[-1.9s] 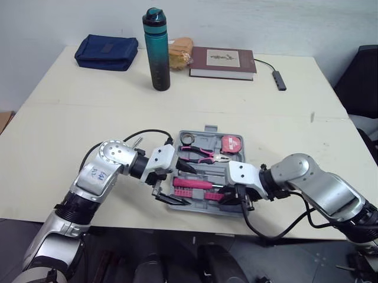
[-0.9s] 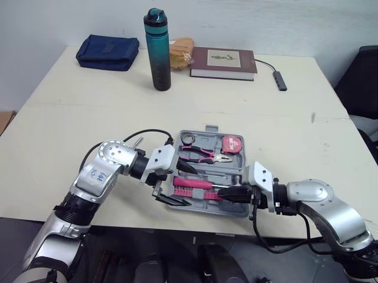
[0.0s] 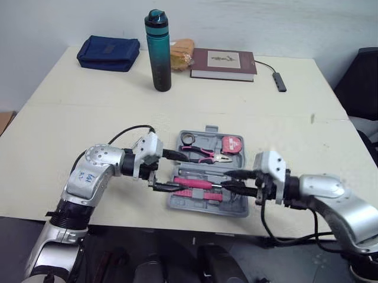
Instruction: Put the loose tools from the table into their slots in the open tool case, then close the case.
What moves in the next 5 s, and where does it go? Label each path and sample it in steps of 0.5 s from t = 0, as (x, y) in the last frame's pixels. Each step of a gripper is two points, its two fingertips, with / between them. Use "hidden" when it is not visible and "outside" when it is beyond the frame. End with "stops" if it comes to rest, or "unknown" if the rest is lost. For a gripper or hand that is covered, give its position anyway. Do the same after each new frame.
pink-handled screwdriver: hidden (120, 161) (120, 161) (120, 160) (134, 161) (171, 170) (197, 190) (205, 202) stops
left gripper: (189, 188)/(190, 160) (123, 181)/(104, 168) (104, 192)/(82, 181) (115, 176)/(99, 165) (128, 172)/(122, 164) (158, 181)/(155, 169) (182, 196)/(180, 183) (191, 210)/(191, 193) (193, 215)/(196, 194) (198, 206)/(200, 194) (201, 202)/(201, 199)
right gripper: (220, 184)/(223, 173) (245, 174)/(251, 141) (244, 175)/(249, 142) (234, 183)/(240, 149) (231, 189)/(238, 155) (233, 196)/(241, 162) (243, 212)/(254, 180) (249, 217)/(262, 188) (249, 215)/(262, 186) stops

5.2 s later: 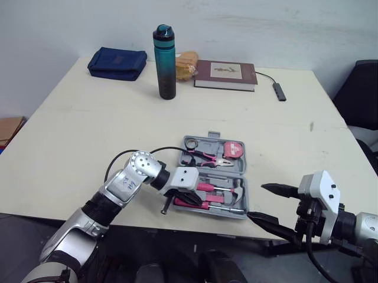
pink-handled screwdriver: (206, 205) (206, 205) (206, 206) (207, 206) (207, 207) (207, 207) (207, 207) (207, 205) (207, 196) (206, 185) hidden
gray plastic tool case: (210, 177) (210, 177) (210, 177) (210, 177) (210, 177) (210, 177) (210, 177) (211, 175) (213, 163) (214, 157) (213, 171)
left gripper: (202, 204)/(202, 201) (171, 169)/(171, 167) (166, 164)/(165, 161) (168, 167)/(166, 163) (169, 169)/(167, 165) (174, 163)/(171, 160) (178, 157)/(175, 154) (180, 153)/(178, 150) (180, 142)/(179, 140) (176, 137)/(173, 131) (162, 154)/(158, 143)
right gripper: (247, 214)/(260, 186) (256, 194)/(275, 173) (257, 184)/(272, 169) (256, 177)/(265, 168) (255, 169)/(257, 167) (248, 166)/(250, 163) (241, 162)/(243, 159) (238, 158)/(240, 155) (243, 149)/(245, 146) (247, 155)/(250, 149) (246, 195)/(252, 179)

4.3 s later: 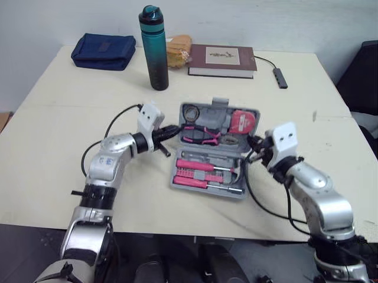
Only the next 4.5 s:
gray plastic tool case: (214, 151) (213, 165) (212, 179) (213, 185) (218, 184) (219, 184) (218, 184) (214, 183) (207, 179) (209, 179)
left gripper: (181, 130)/(180, 127) (168, 147)/(164, 138) (155, 165)/(148, 150) (169, 156)/(166, 147) (187, 162)/(187, 159) (201, 177)/(201, 174) (216, 181)/(216, 178) (220, 180)/(220, 178) (224, 182)/(224, 179) (175, 190)/(175, 166)
right gripper: (247, 140)/(249, 137) (246, 179)/(251, 167) (245, 218)/(254, 198) (240, 228)/(245, 217) (243, 205)/(245, 202) (244, 198)/(246, 195) (239, 204)/(240, 201) (232, 199)/(233, 196) (226, 194)/(227, 191) (251, 215)/(263, 185)

